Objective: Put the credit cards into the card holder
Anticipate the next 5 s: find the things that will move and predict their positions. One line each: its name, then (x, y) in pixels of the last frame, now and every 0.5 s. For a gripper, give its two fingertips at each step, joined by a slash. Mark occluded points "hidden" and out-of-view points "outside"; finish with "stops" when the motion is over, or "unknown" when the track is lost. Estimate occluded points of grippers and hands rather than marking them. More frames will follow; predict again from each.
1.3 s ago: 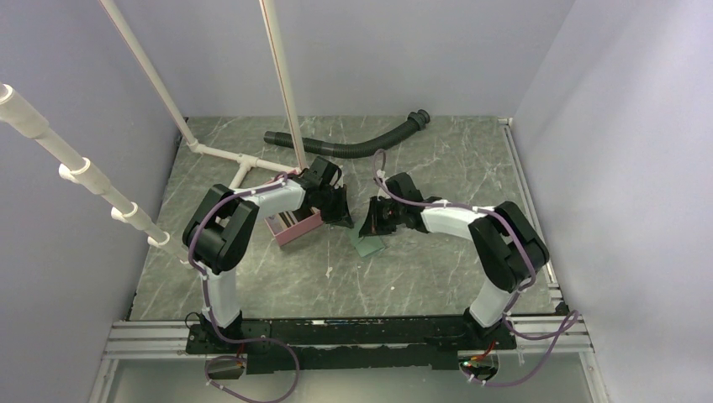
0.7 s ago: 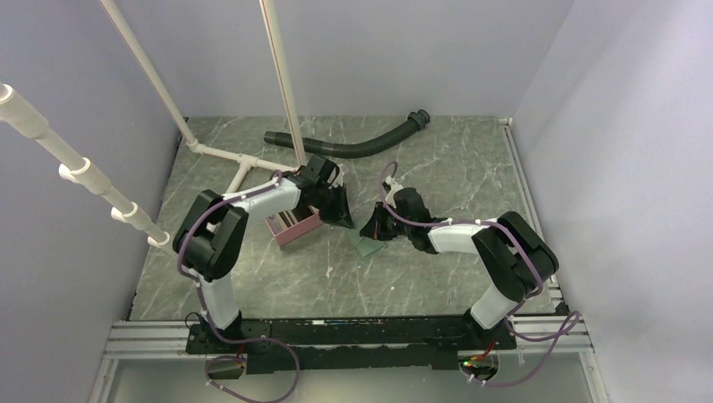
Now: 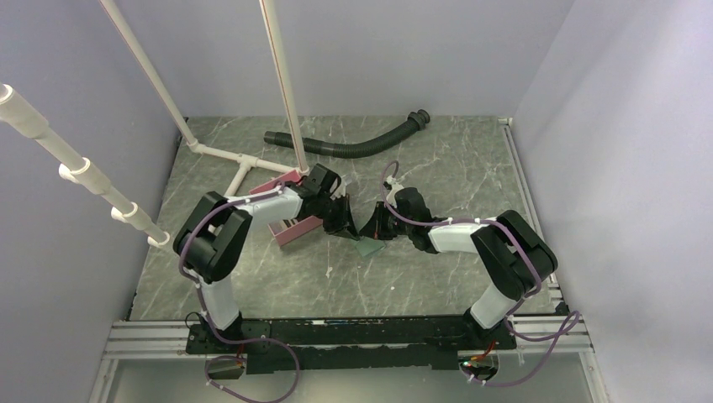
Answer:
robot's left gripper: (359, 238)/(359, 238) (359, 240)/(359, 240) (360, 240)/(360, 240) (363, 243)/(363, 243) (363, 245)/(363, 245) (363, 245)/(363, 245) (363, 244)/(363, 244) (363, 245)/(363, 245) (358, 239)/(365, 237) (334, 218)/(349, 217) (313, 219)/(330, 219)
robot's right gripper: (363, 234)/(363, 234) (363, 234)/(363, 234) (362, 234)/(363, 234) (366, 234)/(367, 234) (369, 235)/(375, 235) (366, 236)/(370, 236) (366, 236)/(367, 236) (368, 239)/(368, 239) (366, 231)/(379, 229) (356, 231)/(380, 224) (352, 243)/(376, 233)

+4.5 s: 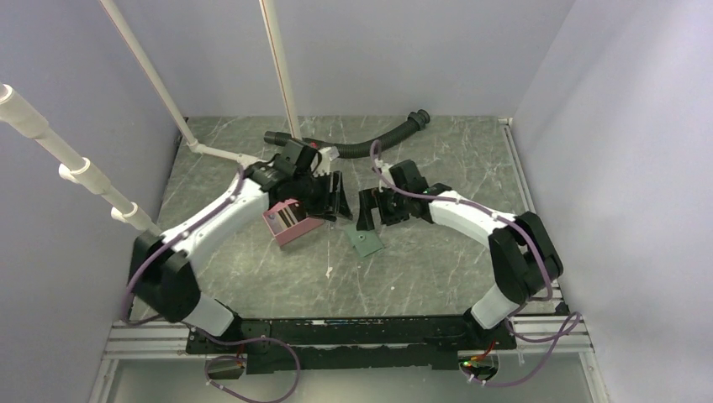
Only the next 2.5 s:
green card holder: (365, 240) (367, 240) (443, 175) (470, 153) hidden hidden
robot's left gripper: (337, 218)/(352, 217) (314, 219)/(331, 219) (309, 220)/(326, 220) (305, 219)/(321, 219) (308, 207)/(325, 208) (277, 158)/(299, 173)
robot's right gripper: (357, 228)/(381, 222) (352, 246)/(377, 234) (429, 170)/(446, 174) (474, 146)/(490, 152) (453, 140)/(484, 148) (474, 142)/(515, 144)

